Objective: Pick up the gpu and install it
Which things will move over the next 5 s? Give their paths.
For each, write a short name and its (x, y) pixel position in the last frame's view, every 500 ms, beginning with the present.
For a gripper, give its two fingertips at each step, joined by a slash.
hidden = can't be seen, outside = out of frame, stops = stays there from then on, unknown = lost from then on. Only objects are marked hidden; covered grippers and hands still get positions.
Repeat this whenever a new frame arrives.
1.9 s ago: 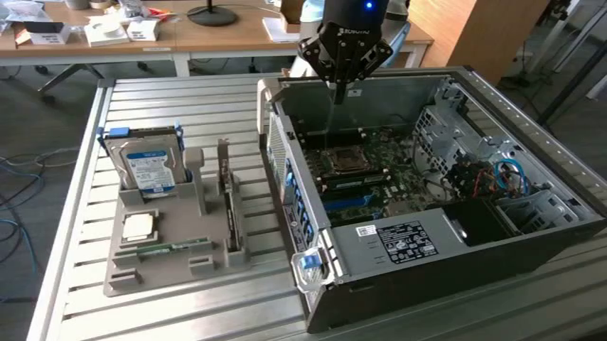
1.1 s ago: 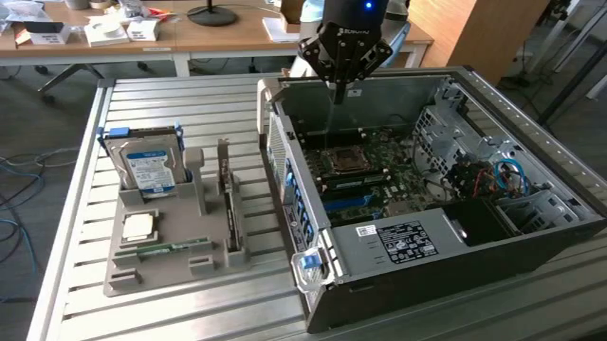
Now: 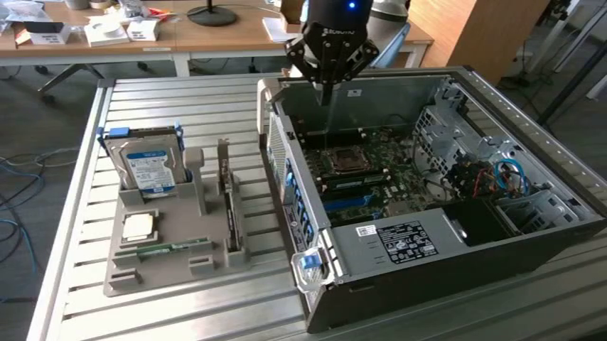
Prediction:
gripper: (323, 101)/(323, 101) (315, 102)/(315, 102) (307, 103)/(307, 103) (297, 104)/(296, 104) (287, 105)/(287, 105) (278, 106)/(278, 106) (268, 108)/(268, 108) (257, 109)/(257, 109) (248, 110)/(247, 110) (240, 111)/(239, 111) (233, 112)/(232, 112)

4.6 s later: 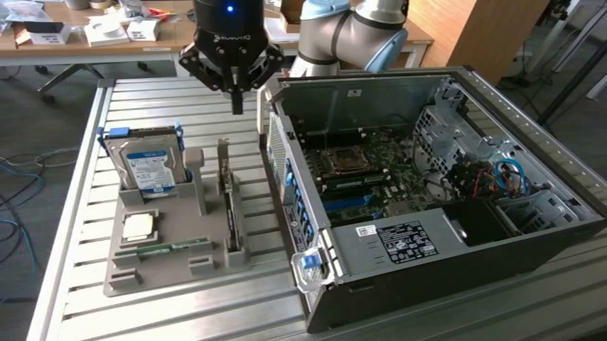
gripper: (238, 111)/(238, 111) (232, 112)/(231, 112) (227, 113)/(226, 113) (226, 113)/(225, 113) (225, 113)/(225, 113) (225, 116)/(225, 116) (226, 119)/(225, 119) (226, 124)/(226, 124) (226, 128)/(226, 128) (226, 133)/(225, 133) (225, 137)/(225, 137)

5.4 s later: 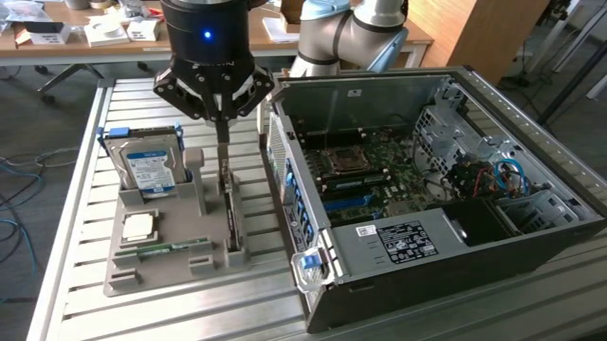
gripper: (225, 140)/(224, 140) (225, 144)/(225, 144) (225, 146)/(225, 146) (225, 146)/(225, 146) (225, 146)/(225, 146) (229, 146)/(221, 146) (236, 145)/(214, 147) (240, 145)/(210, 147) (240, 149)/(210, 152) (241, 154)/(211, 157) (241, 159)/(212, 161)

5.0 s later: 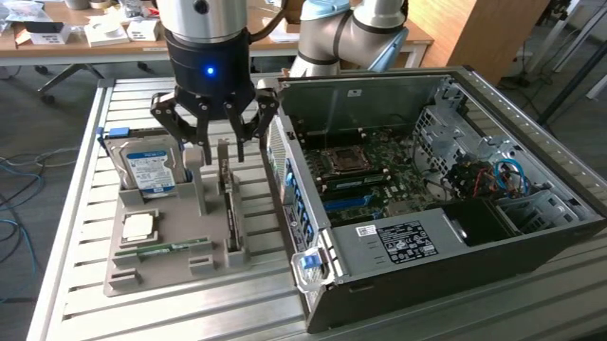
gripper: (241, 159)/(212, 161) (241, 163)/(213, 166) (242, 167)/(214, 170) (242, 171)/(214, 174) (242, 176)/(215, 178) (243, 179)/(216, 182) (243, 183)/(217, 186) (243, 187)/(217, 190) (244, 191)/(218, 194) (244, 195)/(219, 198) (244, 198)/(219, 201)

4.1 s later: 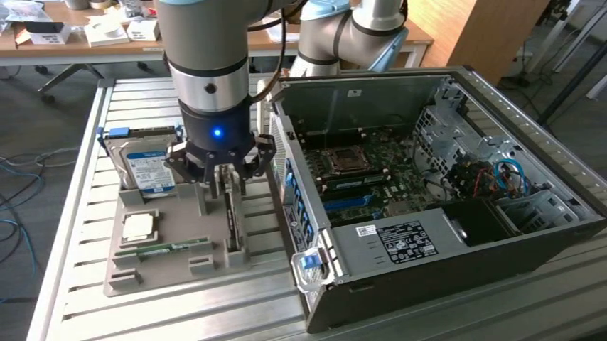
gripper: (244, 192)/(218, 195) (244, 195)/(219, 198) (244, 199)/(219, 202) (245, 202)/(220, 205) (245, 205)/(220, 208) stops

